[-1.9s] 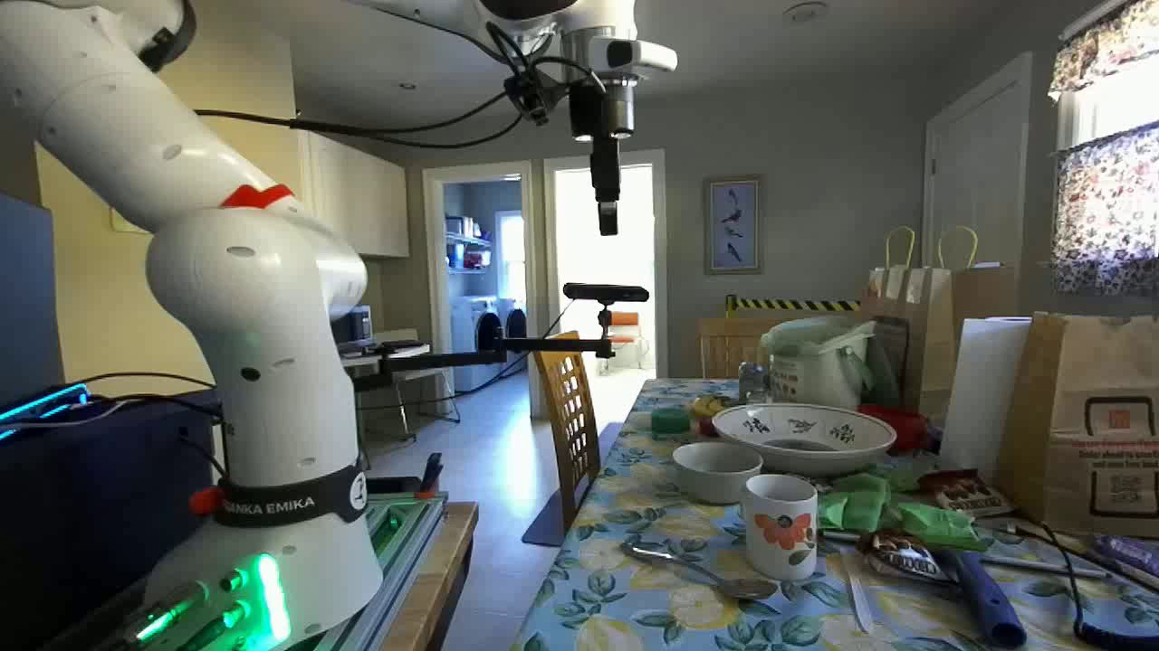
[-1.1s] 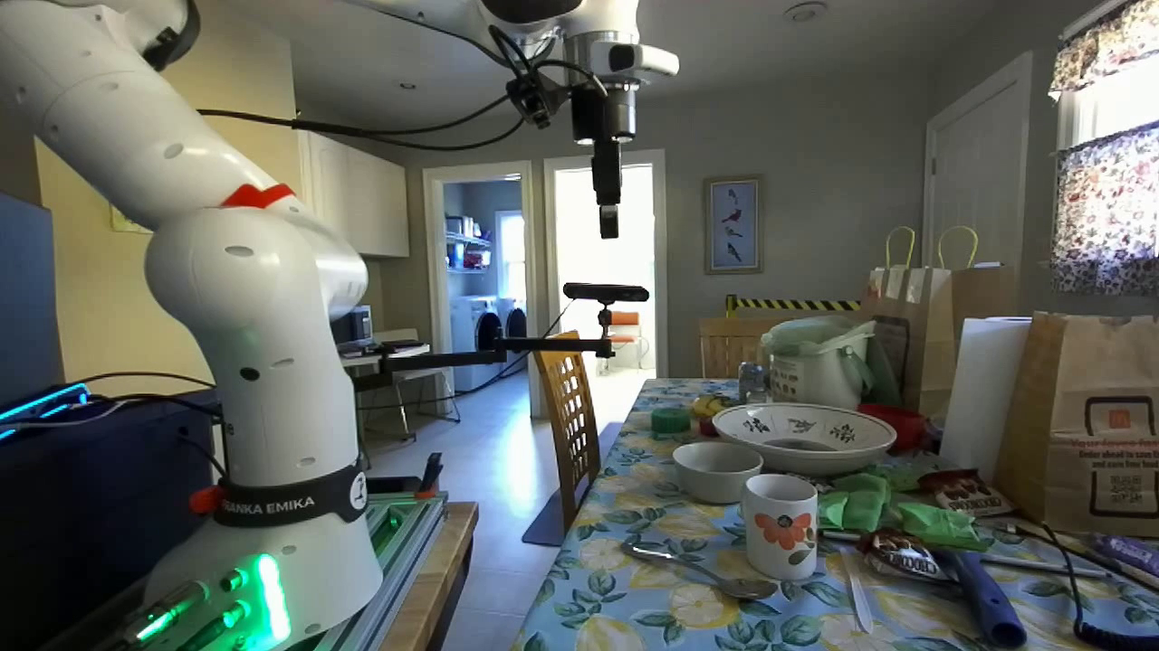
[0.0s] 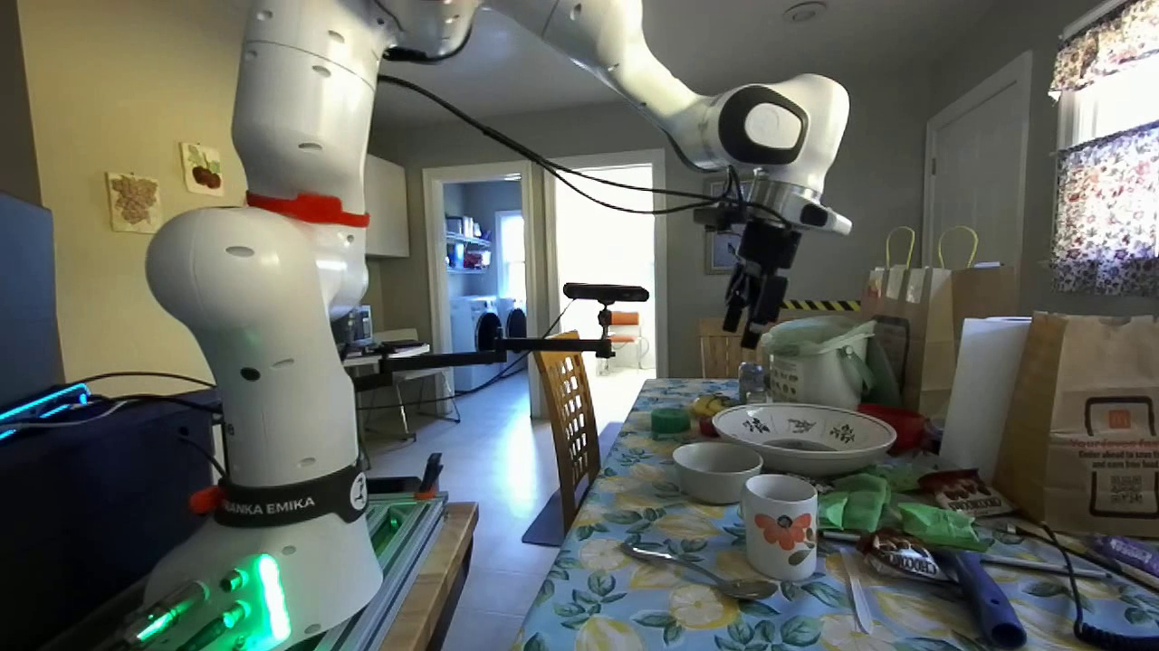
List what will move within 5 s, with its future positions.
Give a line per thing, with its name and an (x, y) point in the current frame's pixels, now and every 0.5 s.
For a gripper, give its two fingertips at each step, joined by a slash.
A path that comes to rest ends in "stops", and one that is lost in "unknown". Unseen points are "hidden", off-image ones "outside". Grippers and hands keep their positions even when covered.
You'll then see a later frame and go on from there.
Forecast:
gripper: (748, 348)/(730, 333) (778, 375)/(755, 359) (783, 405)/(754, 387) (785, 409)/(754, 391) (779, 414)/(746, 398) (764, 429)/(733, 411) (765, 444)/(730, 423) (769, 456)/(730, 432) (768, 457)/(729, 433) (761, 467)/(722, 442) (769, 480)/(730, 455)

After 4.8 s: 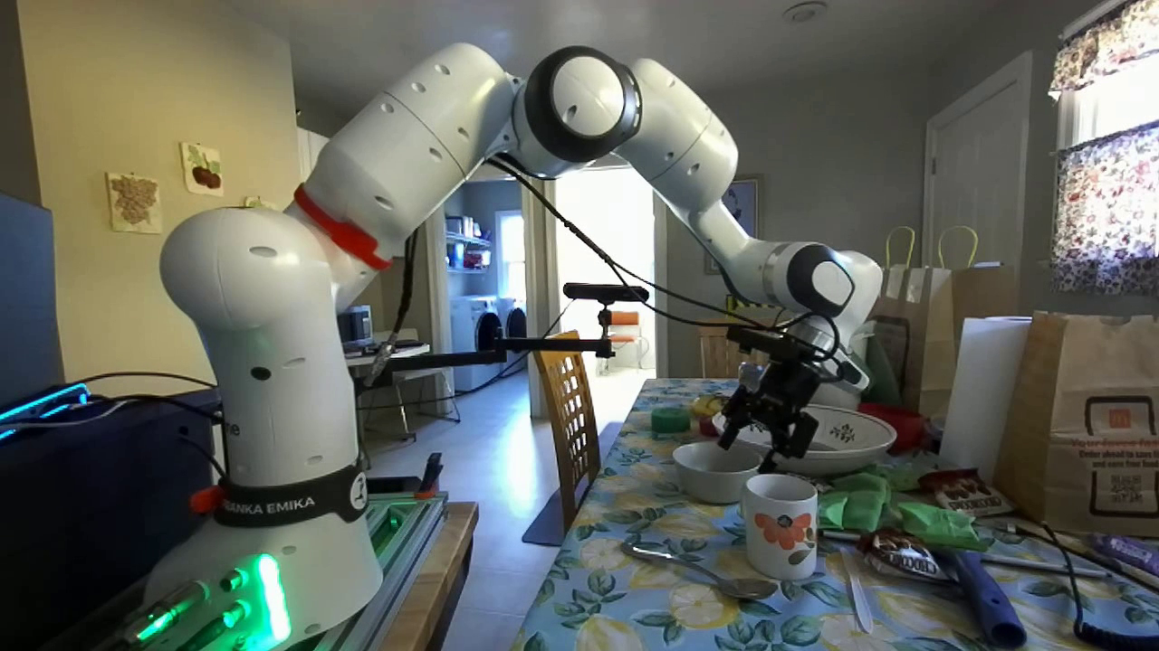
gripper: (763, 476)/(725, 451) (771, 483)/(732, 457) (763, 495)/(725, 468) (756, 505)/(721, 479) (753, 505)/(721, 481) (744, 503)/(713, 480) (745, 493)/(708, 467) (747, 485)/(711, 460) (741, 486)/(709, 465) (742, 490)/(709, 470) (741, 501)/(708, 483)

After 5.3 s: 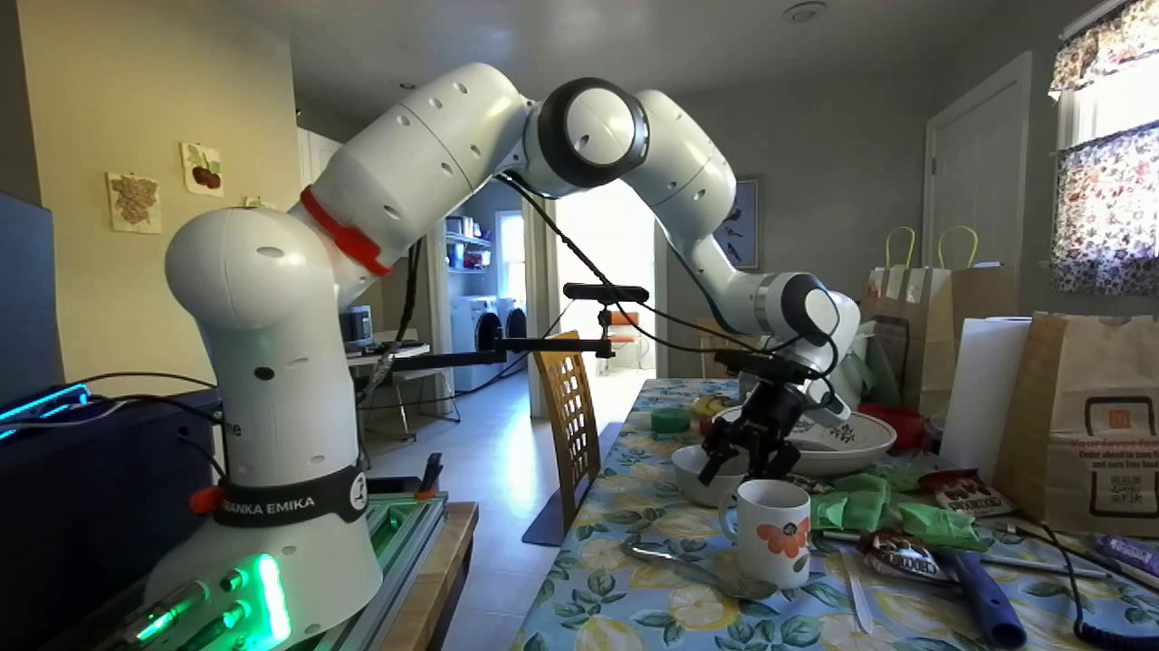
white mug with orange flower: (771, 533) (772, 535) (775, 541) (775, 540) (774, 534) (781, 511) (789, 432) (754, 380) (732, 351) (730, 359) (730, 363)
gripper: (738, 502)/(705, 485) (733, 505)/(704, 491) (737, 515)/(702, 501) (732, 519)/(712, 511) (726, 520)/(719, 518) (735, 507)/(728, 505) (746, 422)/(740, 421) (712, 358)/(707, 356) (707, 340)/(703, 338) stops

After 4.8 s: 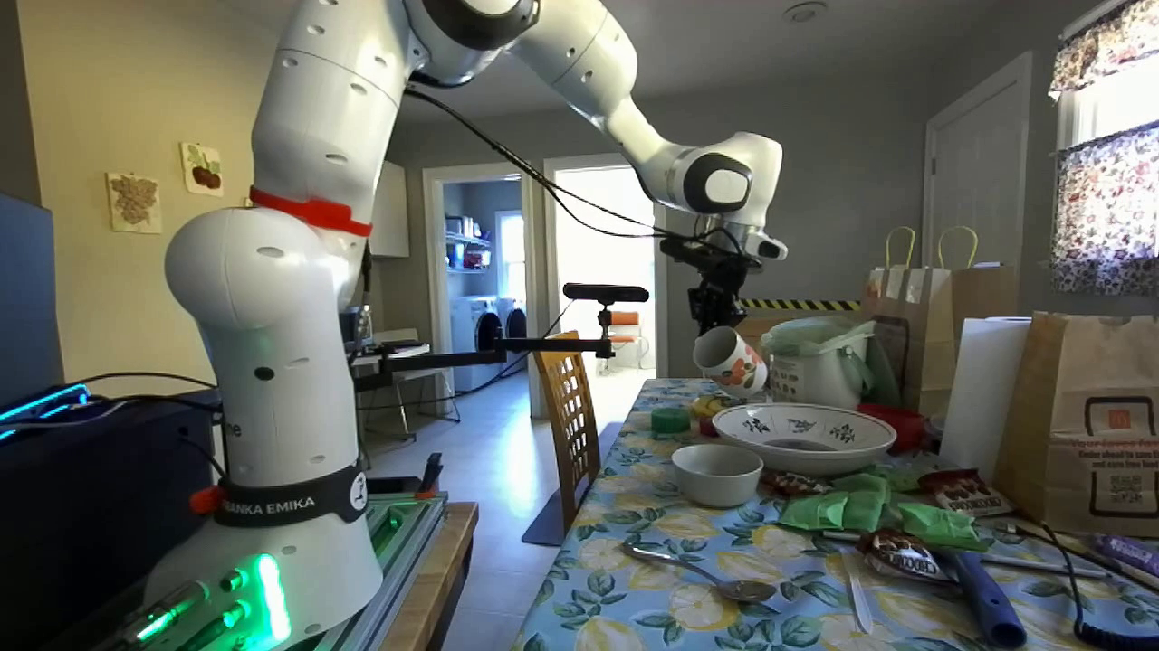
white mug with orange flower: (730, 362) (730, 364) (730, 367) (730, 370) (732, 378) (735, 386) stops

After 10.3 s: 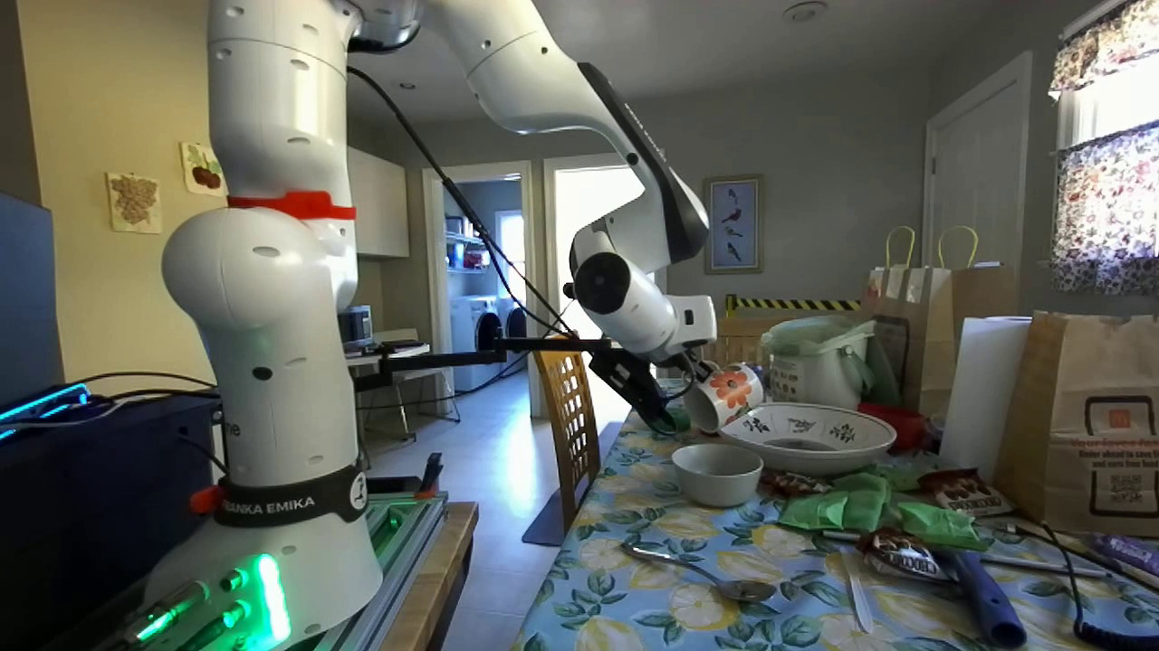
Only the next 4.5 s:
white mug with orange flower: (723, 398) (725, 388) (733, 376) (733, 371) (729, 375) (723, 381) (726, 380) (727, 386) (732, 391) (736, 394)
gripper: (693, 371)/(688, 368) (693, 362)/(689, 358) (701, 351)/(697, 348) (699, 346)/(695, 343) (697, 350)/(693, 347) (691, 353)/(686, 350) (696, 354)/(692, 351) (695, 357)/(690, 354) (699, 364)/(695, 361) (702, 366)/(698, 363)

